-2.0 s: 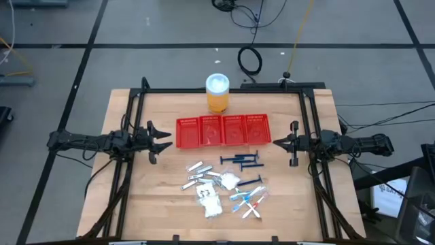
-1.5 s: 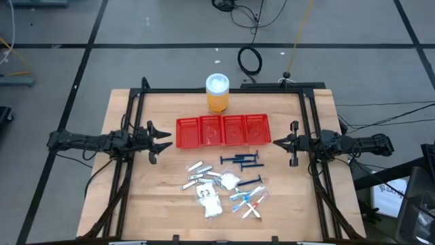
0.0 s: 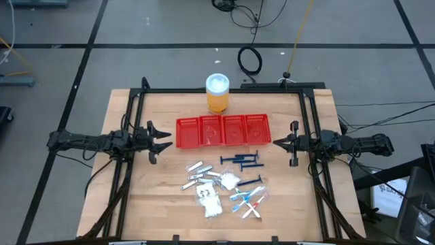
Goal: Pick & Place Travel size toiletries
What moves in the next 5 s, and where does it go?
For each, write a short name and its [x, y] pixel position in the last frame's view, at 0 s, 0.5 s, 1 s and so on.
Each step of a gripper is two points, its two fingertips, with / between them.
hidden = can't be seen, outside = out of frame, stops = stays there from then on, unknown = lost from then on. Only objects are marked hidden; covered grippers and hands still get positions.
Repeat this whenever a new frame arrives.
robot's right gripper: [271, 145]/[271, 145] [271, 145]/[271, 145] [271, 145]/[271, 145] [271, 145]/[271, 145] [271, 145]/[271, 145] [271, 145]/[271, 145] [271, 145]/[271, 145] [271, 145]/[271, 145] [271, 145]/[271, 145] [274, 140]/[274, 140] [275, 136]/[275, 135]

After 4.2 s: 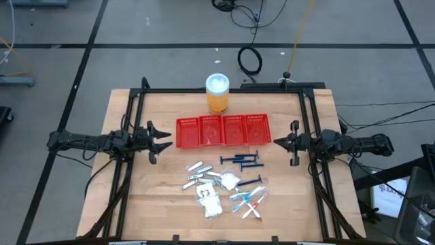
dark blue razor: [250, 182] [250, 182] [250, 182] [250, 182] [250, 182] [250, 182] [249, 183] [248, 181] [250, 166] [252, 148] [255, 131]
robot's right gripper: [271, 144]/[271, 144] [274, 140]/[274, 140] [274, 136]/[274, 136] [270, 154]/[268, 148] [251, 183]/[249, 173] [250, 185]/[249, 177] [251, 185]/[251, 182] [249, 182]/[248, 181] [246, 150]/[246, 149] [258, 127]/[259, 126] [260, 127]/[262, 125]

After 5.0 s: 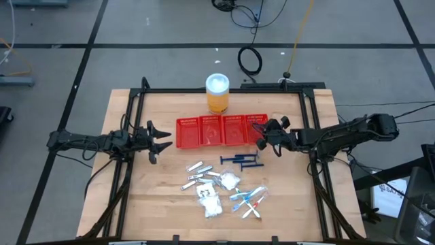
dark blue razor: [251, 166] [251, 166] [251, 166] [251, 166] [251, 166] [251, 167] [250, 167] [250, 153] [252, 132] [254, 129] [257, 130]
robot's right gripper: [260, 127]/[262, 125] [248, 138]/[251, 133] [254, 166]/[254, 160] [259, 166]/[260, 161] [260, 168]/[260, 162] [260, 166]/[260, 165] [256, 173]/[256, 172] [253, 157]/[253, 156] [261, 133]/[261, 132] [261, 131]/[262, 130] [260, 132]/[263, 128]

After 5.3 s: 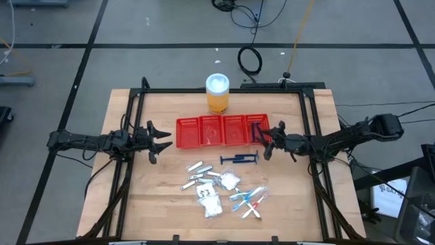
dark blue razor: [245, 161] [245, 161] [245, 161] [245, 162] [247, 168] [248, 167] [248, 160] [253, 144] [261, 127] [261, 128] [258, 133]
robot's right gripper: [255, 138]/[258, 132] [254, 163]/[254, 156] [248, 169]/[247, 161] [249, 166]/[249, 159] [253, 174]/[253, 169] [253, 172]/[253, 171] [251, 169]/[251, 168] [251, 143]/[252, 142] [264, 128]/[265, 128] [265, 131]/[267, 129] [262, 132]/[265, 130]

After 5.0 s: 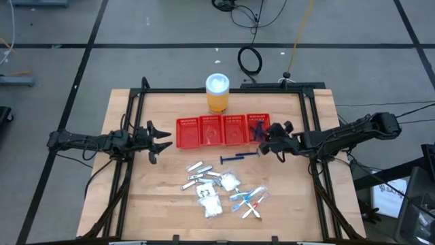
dark blue razor: [247, 154] [247, 154] [247, 154] [249, 154] [251, 154] [253, 154] [253, 154] [256, 163] [259, 171] stops
robot's right gripper: [262, 132]/[265, 130] [252, 140]/[255, 134] [248, 157]/[249, 151] [250, 161]/[250, 154] [251, 167]/[251, 161] [252, 173]/[251, 167] [258, 161]/[259, 154] [261, 172]/[262, 165] [266, 181]/[265, 175] [261, 177]/[261, 171] [262, 173]/[262, 170]

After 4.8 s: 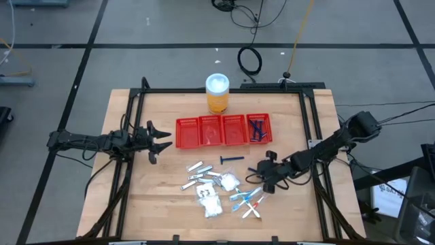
dark blue razor: [259, 173] [259, 173] [258, 164] [256, 152] [255, 140] [255, 134] [256, 130] stops
robot's right gripper: [262, 175]/[262, 169] [262, 172]/[262, 171] [256, 172]/[256, 172] [249, 164]/[249, 163] [248, 140]/[249, 139] [255, 127]/[256, 126] [258, 125]/[259, 124] [258, 126]/[260, 124] [258, 126]/[261, 122] [258, 151]/[258, 150] [252, 161]/[252, 161]

